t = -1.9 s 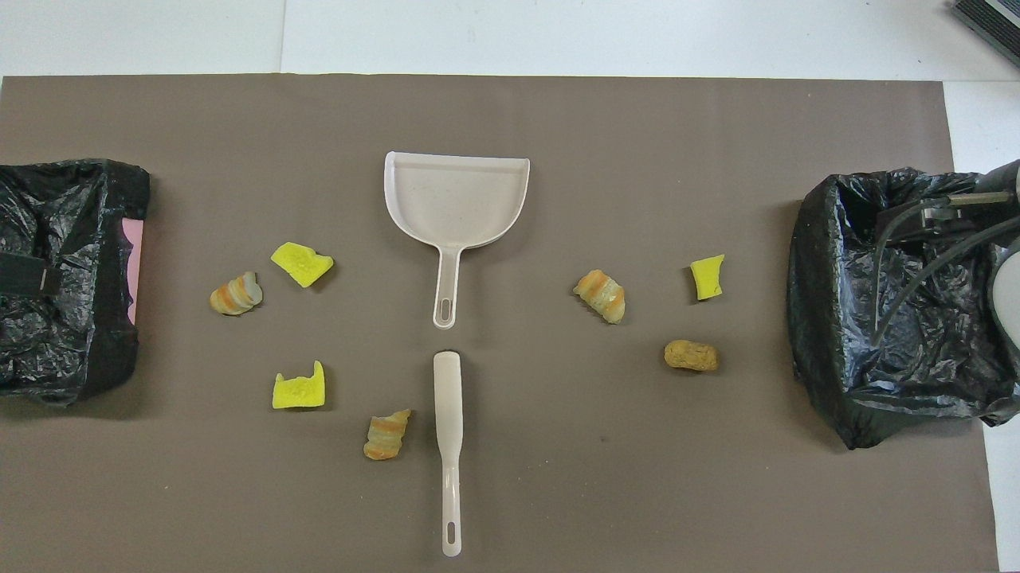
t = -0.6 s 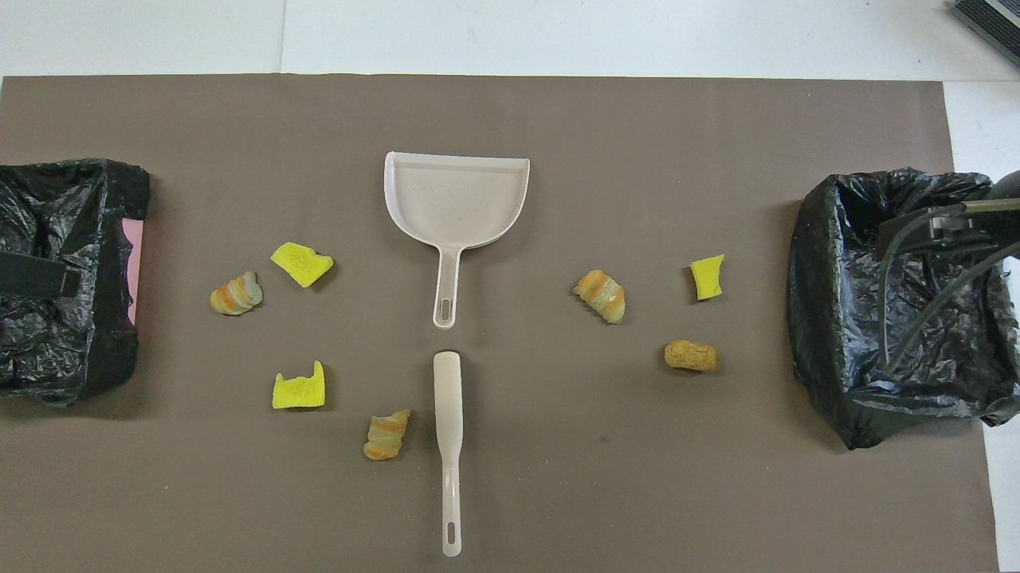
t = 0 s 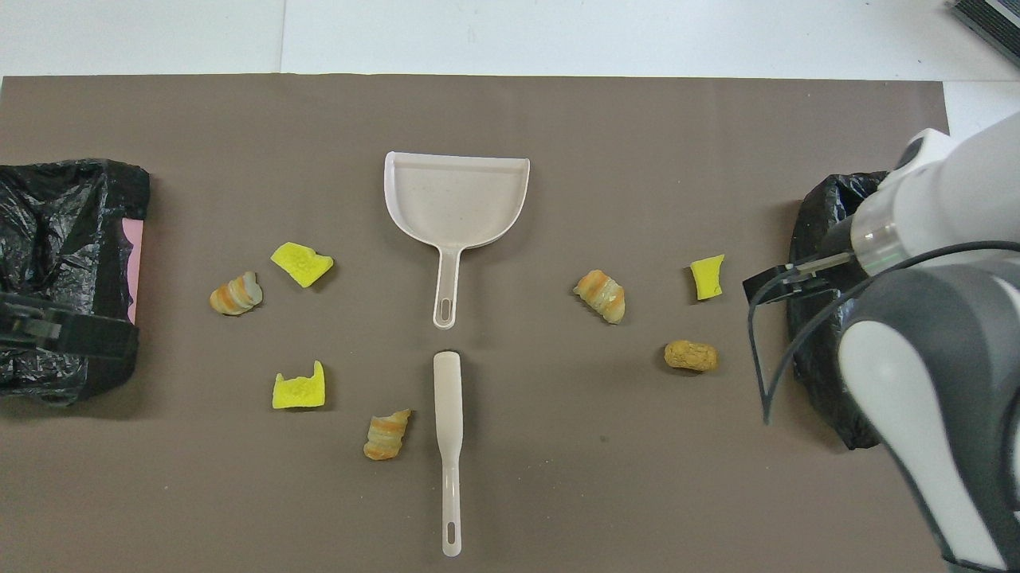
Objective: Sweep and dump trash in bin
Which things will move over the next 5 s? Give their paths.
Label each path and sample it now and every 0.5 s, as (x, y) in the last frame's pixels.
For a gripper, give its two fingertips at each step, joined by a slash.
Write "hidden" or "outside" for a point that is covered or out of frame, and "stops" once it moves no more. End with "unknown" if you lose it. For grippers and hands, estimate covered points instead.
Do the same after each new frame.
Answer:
beige dustpan: (456, 213) (456, 213) (456, 213) (456, 213) (456, 213) (456, 215) (466, 202) (498, 176) (495, 195) (504, 318) (506, 356)
beige hand brush: (449, 449) (449, 449) (449, 449) (449, 449) (449, 449) (449, 449) (445, 452) (397, 457) (357, 439) (243, 383) (210, 378)
robot's left gripper: (125, 340)/(22, 322) (252, 438)/(158, 424) (398, 470)/(321, 465) (458, 490)/(390, 489) (477, 486)/(416, 487) (460, 489)/(431, 490) (450, 500)/(433, 502) (414, 509)/(396, 512) (337, 457)/(319, 464) (258, 419)/(238, 425) (216, 420)/(197, 426)
robot's right gripper: (820, 278)/(747, 296) (681, 288)/(612, 300) (596, 264)/(529, 266) (511, 258)/(449, 255) (479, 280)/(420, 280) (466, 281)/(441, 282) (487, 261)/(467, 263) (556, 229)/(536, 238) (581, 269)/(569, 286) (591, 312)/(590, 333) (592, 335)/(594, 355)

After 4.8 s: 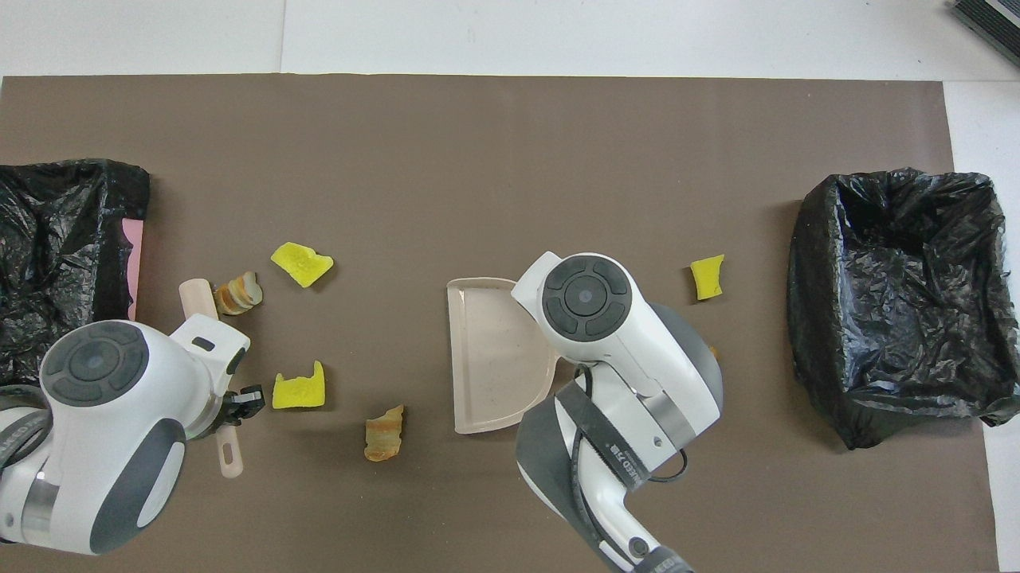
beige dustpan: (507, 353) (505, 361) (499, 371) (494, 377) (494, 377) (491, 382) (489, 399) (493, 422) (501, 425) (510, 427) (502, 430)
beige hand brush: (212, 376) (206, 382) (252, 385) (294, 389) (329, 395) (340, 413) (342, 450) (365, 488) (373, 484) (385, 481) (424, 477)
yellow wedge-shaped sponge scrap: (301, 264) (301, 264) (317, 249) (328, 237) stops
yellow notched sponge scrap: (300, 388) (300, 388) (315, 395) (332, 403) (360, 414) (378, 420) (377, 418) (376, 413) (382, 411) (397, 408) (441, 404)
striped toy croissant: (236, 294) (236, 294) (282, 284) (314, 276) stops
striped toy croissant: (384, 435) (384, 435) (384, 435) (384, 435) (392, 442) (402, 450) (402, 450) (402, 450) (405, 449) (414, 446) (447, 441)
robot's left gripper: (223, 418)/(204, 424) (220, 421)/(201, 426) (252, 420)/(233, 422) (306, 435)/(289, 434) (349, 440)/(332, 439) (355, 445)/(336, 449) (353, 509)/(335, 517) (392, 520)/(375, 528) (396, 516)/(379, 524) (399, 512)/(382, 520) (440, 514)/(423, 518)
robot's right gripper: (592, 334)/(594, 355) (589, 338)/(591, 358) (580, 353)/(582, 373) (577, 359)/(579, 379) (579, 357)/(580, 377) (579, 360)/(581, 381) (575, 386)/(577, 406) (581, 398)/(584, 418) (594, 401)/(597, 421) (599, 406)/(601, 427) (590, 410)/(592, 430)

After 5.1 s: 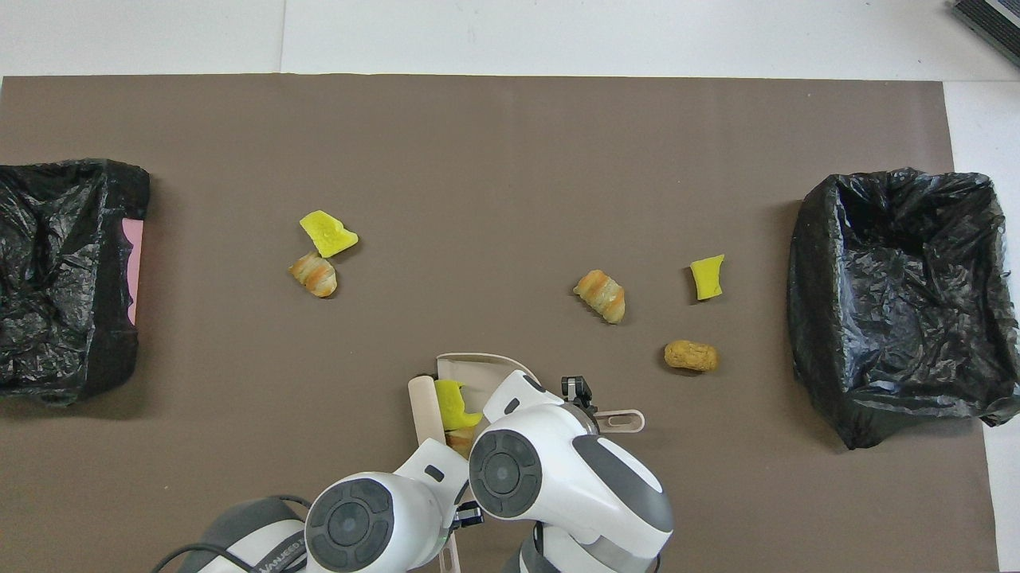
beige dustpan: (502, 430) (500, 426) (498, 415) (489, 376) (487, 344) (480, 331) (482, 331) (484, 332) (485, 330) (486, 326) (486, 320)
beige hand brush: (437, 477) (449, 472) (431, 457) (359, 375) (294, 295) (251, 264) (276, 293) (319, 326) (359, 360) (386, 392) (399, 409)
yellow wedge-shaped sponge scrap: (328, 234) (328, 234) (328, 234) (328, 234) (328, 234) (330, 235) (356, 247) (395, 261) (425, 265) (440, 261) (450, 256)
yellow notched sponge scrap: (456, 404) (474, 402) (478, 389) (470, 349) (469, 318) hidden hidden hidden hidden hidden hidden
striped toy croissant: (314, 275) (314, 275) (314, 275) (314, 275) (314, 275) (315, 276) (332, 281) (371, 300) (409, 324) (435, 344) (450, 353)
striped toy croissant: (462, 442) hidden hidden hidden hidden (467, 358) (469, 358) (471, 359) (474, 358) (479, 355) (483, 351)
robot's left gripper: (451, 516)/(434, 520) (463, 509)/(446, 512) (402, 465)/(384, 466) (318, 364)/(300, 362) (236, 310)/(219, 306) (223, 309)/(207, 303) (251, 336)/(236, 330) (320, 379)/(305, 372) (392, 420)/(377, 413) (404, 452)/(388, 447) (387, 446)/(369, 442)
robot's right gripper: (590, 409)/(592, 430) (586, 404)/(587, 424) (586, 385)/(586, 405) (578, 344)/(577, 365) (566, 330)/(563, 350) (562, 327)/(559, 347) (564, 329)/(561, 349) (570, 335)/(566, 355) (570, 335)/(567, 355) (571, 335)/(567, 355) (566, 320)/(562, 340)

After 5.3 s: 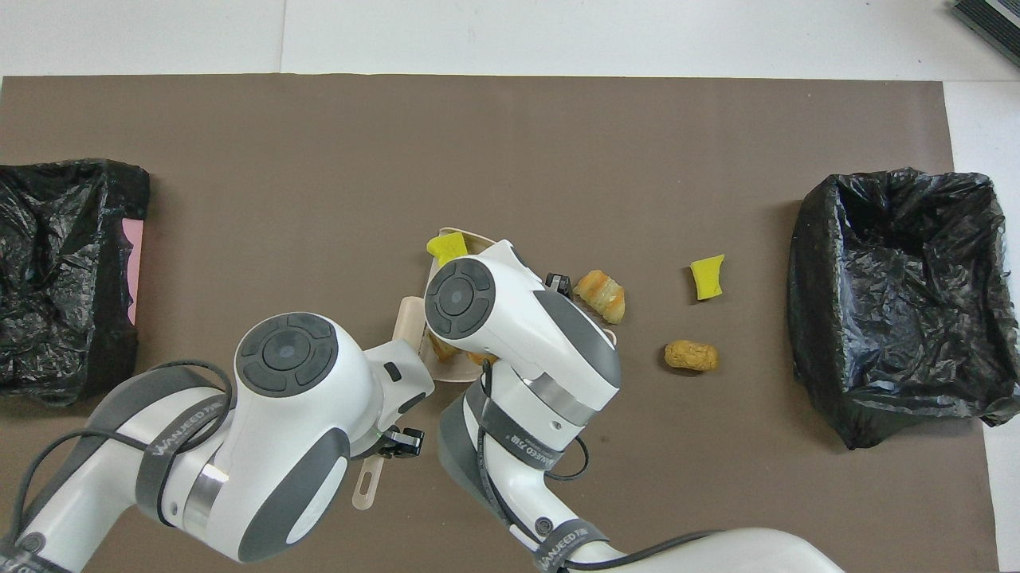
beige dustpan: (486, 314) (506, 291) (630, 251) (759, 247) (868, 268) (966, 292) (970, 305) (991, 306) (937, 295) (816, 280) (713, 253)
beige hand brush: (389, 399) (379, 412) (428, 487) (446, 523) stops
yellow wedge-shaped sponge scrap: (449, 251) (466, 235) (589, 199) (714, 193) (822, 217) (916, 245) (876, 262) (873, 267) hidden (872, 267) hidden
yellow notched sponge scrap: hidden hidden (642, 226) (769, 220) (883, 239) (981, 261) (935, 280) (922, 287) hidden hidden hidden
striped toy croissant: (446, 342) (479, 319) (612, 292) (739, 288) (850, 305) (946, 324) (899, 333) (863, 314) hidden (864, 315) hidden
striped toy croissant: (483, 345) (520, 321) (658, 283) (787, 277) (899, 296) (996, 318) (953, 332) (916, 337) hidden hidden hidden
robot's left gripper: (383, 448)/(365, 447) (390, 463)/(371, 465) (435, 537)/(417, 539) outside outside (473, 472)/(409, 472) (375, 358)/(301, 348) (161, 326)/(63, 307) (33, 323)/outside outside outside
robot's right gripper: (571, 308)/(568, 328) (632, 264)/(632, 285) (748, 225)/(751, 247) (877, 215)/(882, 237) outside outside outside outside outside (937, 282)/(935, 305) (807, 290)/(797, 309)

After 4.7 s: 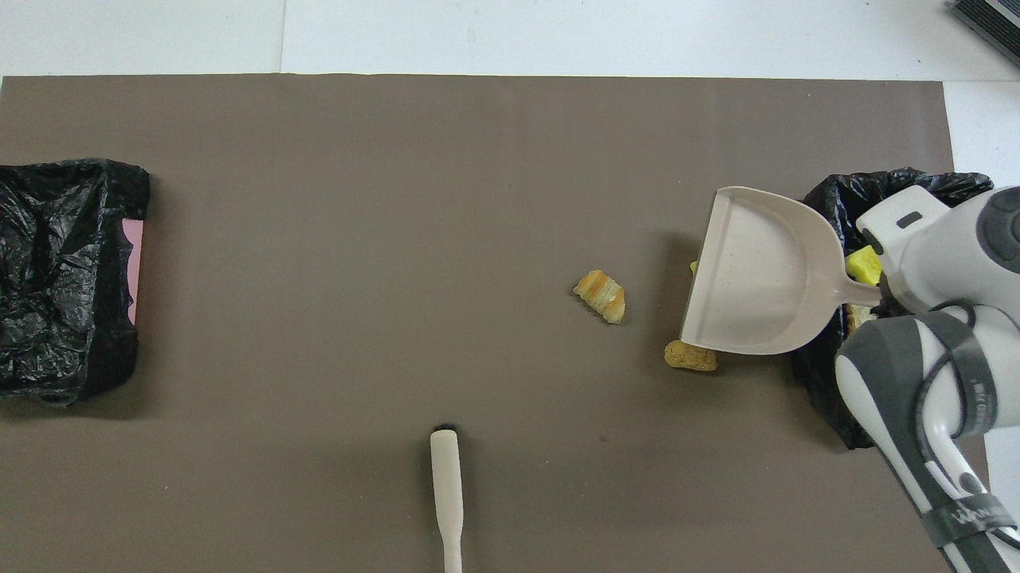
beige dustpan: (768, 274) (679, 243) (609, 238) (535, 244) (470, 250) stops
beige hand brush: (449, 522) (449, 522) (449, 522) (449, 522) (449, 522) (449, 522) (449, 522) (449, 522) (449, 522) (455, 522) (499, 492)
robot's left gripper: outside outside outside outside outside outside (216, 277)/(123, 253) (404, 286)/(329, 270) (490, 313)/(428, 305) (488, 327)/(429, 323) (475, 328)/(446, 327)
robot's right gripper: (876, 287)/(872, 308) (770, 296)/(757, 313) (645, 323)/(626, 329) (497, 337)/(478, 337) (482, 326)/(444, 326) (489, 362)/(428, 364) (478, 461)/(416, 466) (500, 537)/(438, 546) (488, 568)/outside outside (500, 541)/(482, 540)

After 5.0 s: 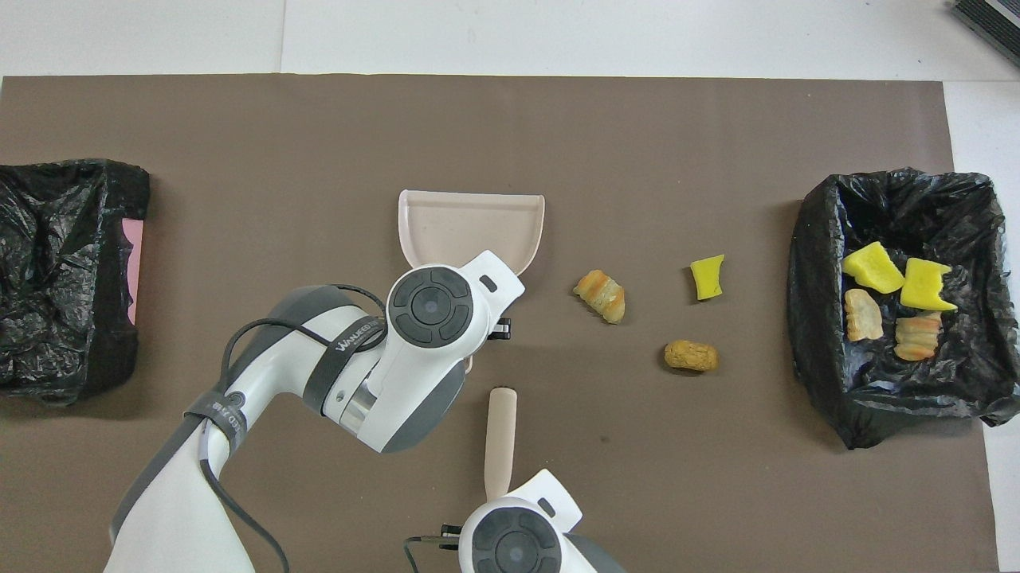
beige dustpan: (470, 250) (470, 250) (470, 252) (470, 286) (468, 309) (478, 325) (479, 328) (480, 331) (477, 339) (476, 355) (475, 370)
beige hand brush: (497, 493) (587, 425) (692, 357) (759, 337) (713, 337) (644, 334) (563, 353) (528, 362) (595, 359) (655, 389) (639, 423)
small yellow sponge scrap: (706, 277) (706, 277) (706, 277) (704, 276) (684, 274) (607, 276) (523, 307) (477, 326) (475, 332) (471, 347) (469, 361)
striped toy croissant: (601, 294) (601, 294) (601, 294) (601, 294) (600, 295) (587, 301) (519, 344) (482, 368) (479, 373) (473, 389) (471, 402)
brown toy nugget: (690, 355) (690, 355) (690, 355) (690, 355) (683, 355) (626, 357) hidden hidden (574, 371) stops
robot's left gripper: (475, 328)/(446, 327) (471, 330)/(451, 329) (430, 333)/(411, 323) (398, 341)/(386, 324) (375, 346)/(368, 327) (384, 359)/(379, 339) (389, 361)/(384, 341) (389, 360)/(384, 341) (381, 355)/(380, 335) (375, 371)/(373, 351) (374, 385)/(373, 365)
robot's right gripper: (499, 542)/(481, 540) (590, 478)/(572, 477) (698, 400)/(681, 398) (774, 382)/(757, 380) (725, 373)/(709, 373) (659, 370)/(643, 373) (566, 396)/(551, 400) (541, 402)/(526, 407) (617, 394)/(600, 396) (674, 438)/(657, 440) (661, 475)/(644, 477)

